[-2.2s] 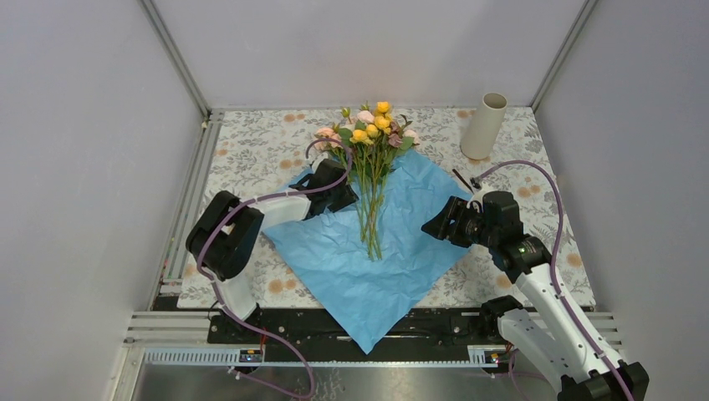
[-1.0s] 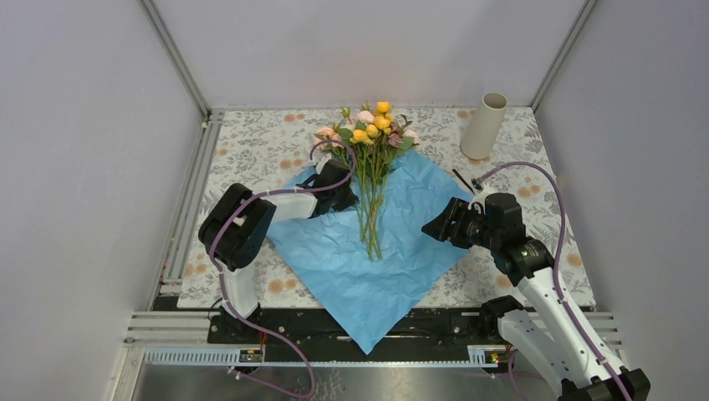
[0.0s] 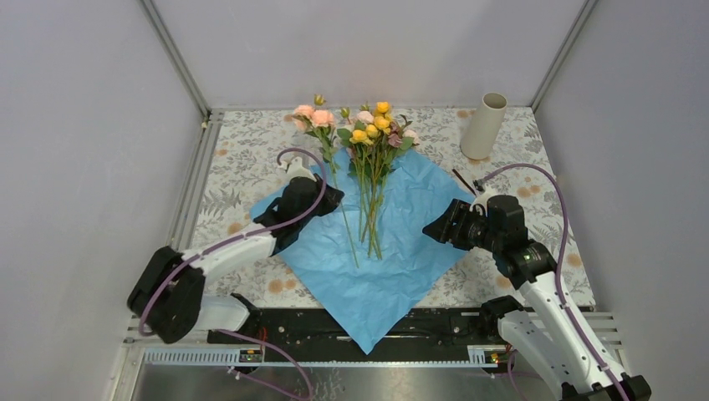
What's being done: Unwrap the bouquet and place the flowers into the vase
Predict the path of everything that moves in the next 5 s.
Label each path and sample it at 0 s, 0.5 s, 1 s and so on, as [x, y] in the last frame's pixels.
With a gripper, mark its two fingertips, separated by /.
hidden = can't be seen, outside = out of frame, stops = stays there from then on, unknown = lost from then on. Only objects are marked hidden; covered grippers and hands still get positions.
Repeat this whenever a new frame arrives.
peach rose stem: [327, 151] [355, 133] [394, 144] [392, 142] [393, 141] [393, 141] [412, 124] [460, 69] [482, 27] [502, 25] [521, 22]
robot's left gripper: [341, 193]/[342, 193] [350, 188]/[350, 189] [362, 209]/[362, 210] [360, 209]/[360, 210] [361, 209]/[361, 210] [361, 210]/[361, 210] [346, 200]/[360, 214] [293, 177]/[321, 180] [284, 179]/[313, 178] stops
robot's right gripper: [423, 229]/[438, 233] [413, 222]/[425, 224] [397, 192]/[402, 189] [369, 197]/[373, 194] [360, 195]/[365, 192] [353, 191]/[354, 190] [364, 185]/[364, 185] [441, 102]/[441, 102] [492, 36]/[492, 36] [526, 20]/[526, 20] [529, 28]/[529, 28]

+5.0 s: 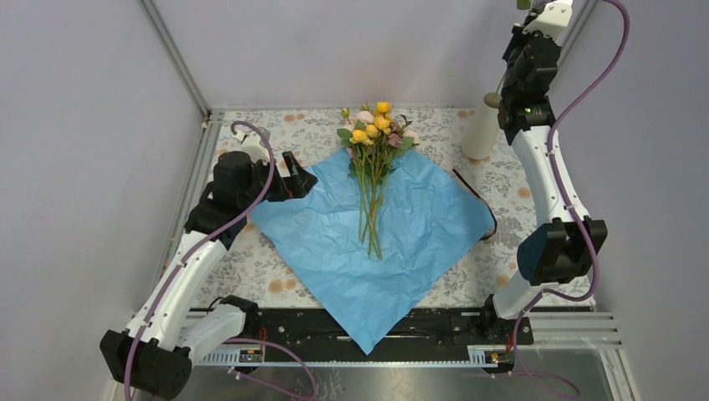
peach rose stem: [521, 22] [527, 34] [526, 47] [543, 55] stops
robot's left gripper: [288, 181]/[316, 178] [290, 182]/[317, 178] [289, 181]/[316, 177] [286, 179]/[313, 175] [284, 178]/[311, 174] [277, 176]/[304, 173] [285, 181]/[311, 178] [328, 219]/[352, 216] [362, 198]/[377, 197] [373, 193]/[383, 192] [370, 196]/[379, 196]
robot's right gripper: [529, 27]/[529, 27] [513, 65]/[513, 65] [503, 78]/[510, 80] [494, 83]/[514, 88] [488, 92]/[519, 100] [480, 117]/[510, 126] [440, 163]/[459, 170] [413, 216]/[427, 222] stops

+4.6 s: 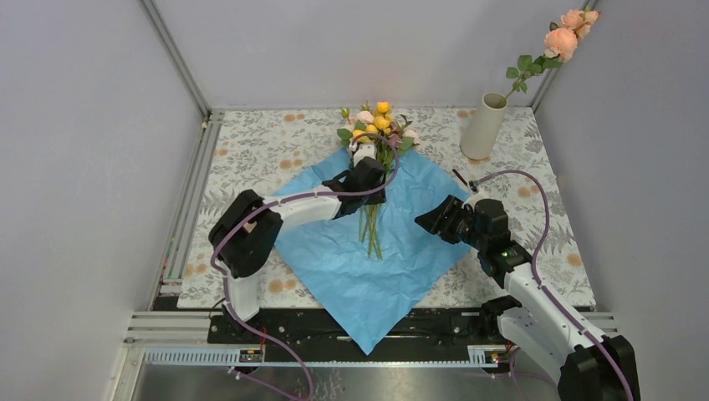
yellow rose stem: [371, 155] [371, 155] [371, 154] [371, 154] [370, 150] [369, 145] [368, 139] [368, 130] [368, 123] [368, 131] [369, 139]
robot's left gripper: [373, 193]/[383, 192] [370, 196]/[378, 196] [372, 197]/[376, 197] [372, 195]/[374, 195] [372, 185]/[373, 185] [366, 181]/[368, 181] [365, 170]/[366, 169] [364, 153]/[365, 153] [359, 141]/[360, 141] [348, 164]/[349, 164] [342, 169]/[343, 169]
robot's right gripper: [416, 219]/[427, 224] [416, 219]/[427, 225] [416, 221]/[428, 227] [416, 222]/[427, 228] [416, 223]/[427, 228] [416, 223]/[427, 228] [417, 224]/[427, 230] [417, 224]/[427, 230] [417, 223]/[427, 229] [413, 206]/[421, 216] [386, 172]/[391, 186]

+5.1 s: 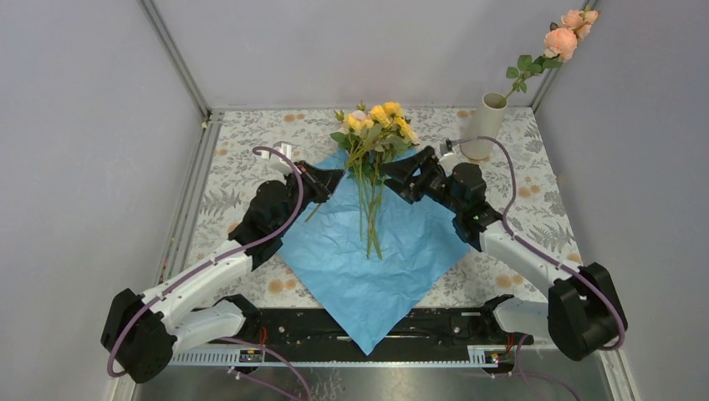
yellow rose stem: [369, 141] [371, 139] [373, 137] [379, 126] [401, 107] [446, 88] [492, 57] [531, 30] [545, 24] [556, 29] [565, 38]
robot's left gripper: [341, 170]/[342, 170] [341, 173]/[342, 172] [342, 175]/[343, 175] [347, 179]/[348, 179] [330, 183]/[353, 185] [302, 178]/[329, 181] [262, 185]/[296, 185] [253, 189]/[288, 188] stops
robot's right gripper: [380, 166]/[385, 179] [349, 154]/[355, 167] [344, 151]/[348, 161] [346, 156]/[347, 157] [365, 146]/[366, 146] [404, 152]/[406, 152] [466, 124]/[469, 124] [504, 66]/[507, 66] [529, 37]/[532, 38] [528, 45]/[530, 45] [525, 71]/[527, 72]

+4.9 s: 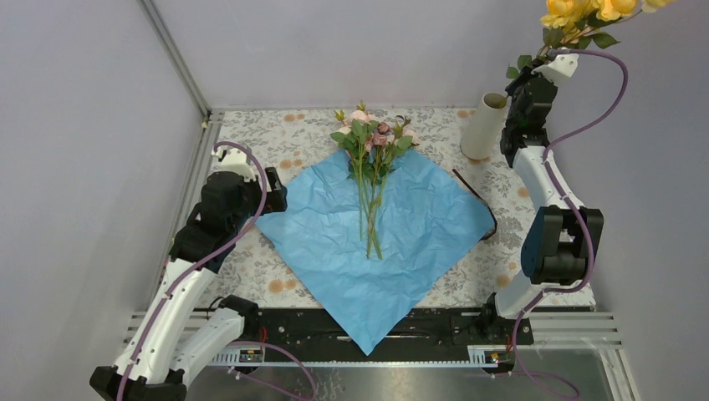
peach rose stem: [545, 58] [545, 60] [538, 56] [523, 50] stops
yellow rose stem: [565, 35] [564, 52] [566, 67] stops
robot's left gripper: [250, 191]/[285, 188] [250, 191]/[285, 188] [250, 191]/[284, 188] [248, 190]/[283, 187] [247, 190]/[283, 187] [247, 190]/[282, 187] [255, 192]/[288, 189] [292, 204]/[320, 199] [330, 209]/[354, 204] [355, 204]/[368, 202] [355, 207]/[364, 206]
robot's right gripper: [526, 67]/[529, 68] [517, 88]/[519, 89] [508, 99]/[513, 102] [499, 101]/[514, 109] [490, 97]/[516, 109] [486, 113]/[514, 126] [477, 137]/[503, 148] [458, 171]/[480, 181] [422, 206]/[442, 212] [421, 212]/[441, 218] [421, 213]/[440, 220]

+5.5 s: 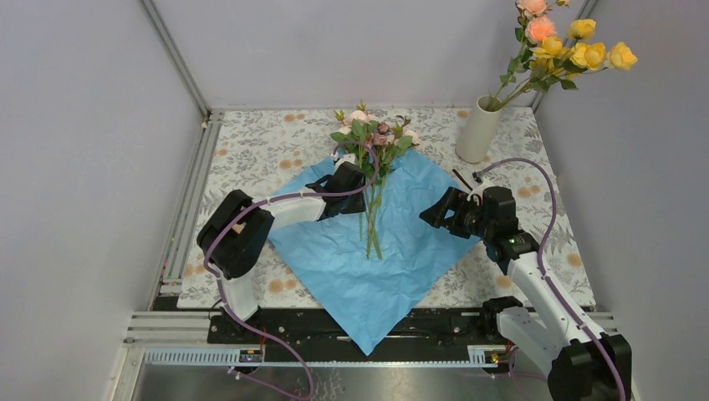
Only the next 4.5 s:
pale pink rose stem: [357, 152] [357, 152] [358, 146] [358, 130] [358, 115] [388, 121] [410, 122] [426, 119] [442, 117] [465, 69]
robot's left gripper: [357, 206]/[364, 205] [359, 207]/[362, 207] [360, 206]/[361, 206] [360, 196]/[361, 195] [361, 186]/[362, 186] [365, 197]/[365, 198] [370, 221]/[370, 221] [369, 223]/[369, 223] [342, 206]/[360, 219] [298, 181]/[323, 181]
robot's right gripper: [421, 215]/[440, 222] [421, 216]/[440, 223] [421, 217]/[440, 224] [421, 217]/[440, 224] [419, 217]/[437, 224] [409, 192]/[418, 197] [382, 173]/[388, 175] [379, 170]/[379, 170] [400, 161]/[400, 161] [447, 113]/[448, 113]

